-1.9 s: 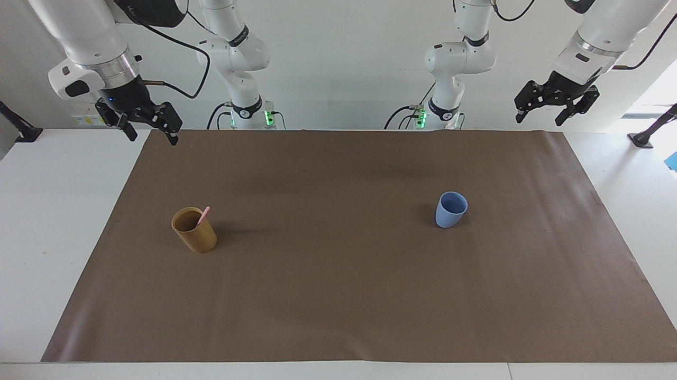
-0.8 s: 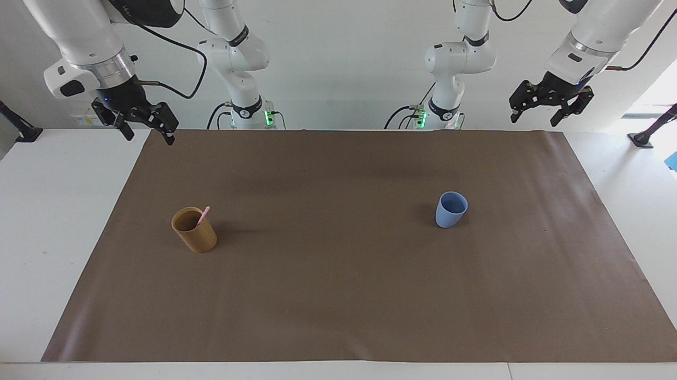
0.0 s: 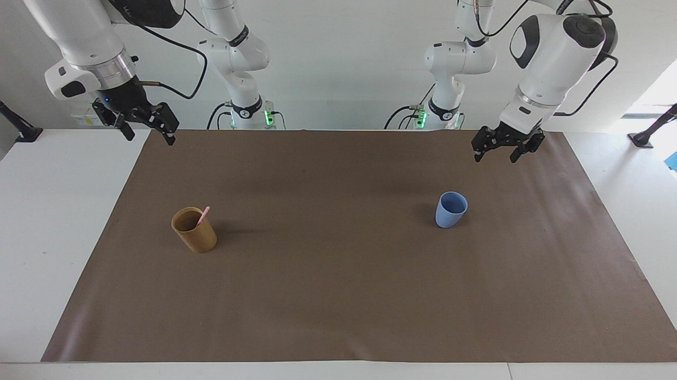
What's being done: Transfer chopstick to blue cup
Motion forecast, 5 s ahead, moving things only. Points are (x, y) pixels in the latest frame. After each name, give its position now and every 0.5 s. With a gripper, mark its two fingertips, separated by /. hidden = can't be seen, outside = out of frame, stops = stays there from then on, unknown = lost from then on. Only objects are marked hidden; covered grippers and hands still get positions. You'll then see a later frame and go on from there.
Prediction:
blue cup: (451, 210) (451, 210) (451, 210) (451, 210) (450, 210) (442, 204) (412, 183) (367, 186) (341, 188) (343, 190) (347, 191)
robot's left gripper: (480, 160)/(513, 160) (476, 182)/(506, 179) (465, 188)/(494, 186) (454, 205)/(481, 202) (450, 206)/(462, 206) (460, 206)/(462, 206) (420, 179)/(422, 179) (370, 175)/(371, 175) (349, 187)/(351, 187) (354, 188)/(355, 188) (357, 189)/(359, 189)

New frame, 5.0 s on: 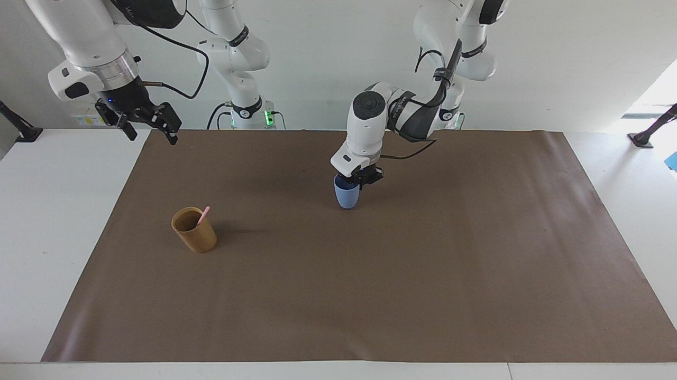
pink chopstick: (199, 224) (199, 224) (199, 224) (199, 224) (199, 224) (199, 224) (199, 224) (199, 224) (195, 221) (180, 209) (188, 199)
robot's left gripper: (357, 189)/(359, 189) (354, 189)/(356, 189) (345, 188)/(364, 188) (370, 193)/(400, 190) (439, 172)/(470, 170) (498, 166)/(529, 167) (519, 144)/(556, 145) (521, 124)/(559, 126) stops
robot's right gripper: (135, 138)/(173, 142) (135, 138)/(173, 142) (135, 138)/(173, 142) (135, 138)/(173, 142) (159, 168)/(198, 170) (180, 203)/(217, 203) (197, 214)/(219, 214) (202, 215)/(208, 214) (194, 211)/(199, 212) (167, 189)/(172, 189) (173, 178)/(178, 178)

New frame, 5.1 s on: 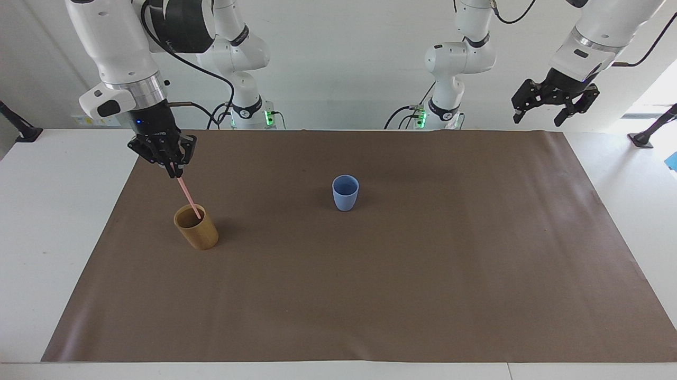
pink chopstick: (189, 197) (246, 187) (304, 165) (330, 163) (344, 178) (344, 183) (342, 186) (340, 192) stops
robot's right gripper: (176, 175)/(182, 175) (231, 166)/(236, 166) (296, 141)/(300, 140) (327, 139)/(331, 138) (340, 157)/(343, 156) (339, 167)/(343, 166) (337, 176)/(347, 173) (317, 177)/(349, 168) (255, 172)/(289, 169) (195, 148)/(232, 150) (164, 135)/(203, 140)

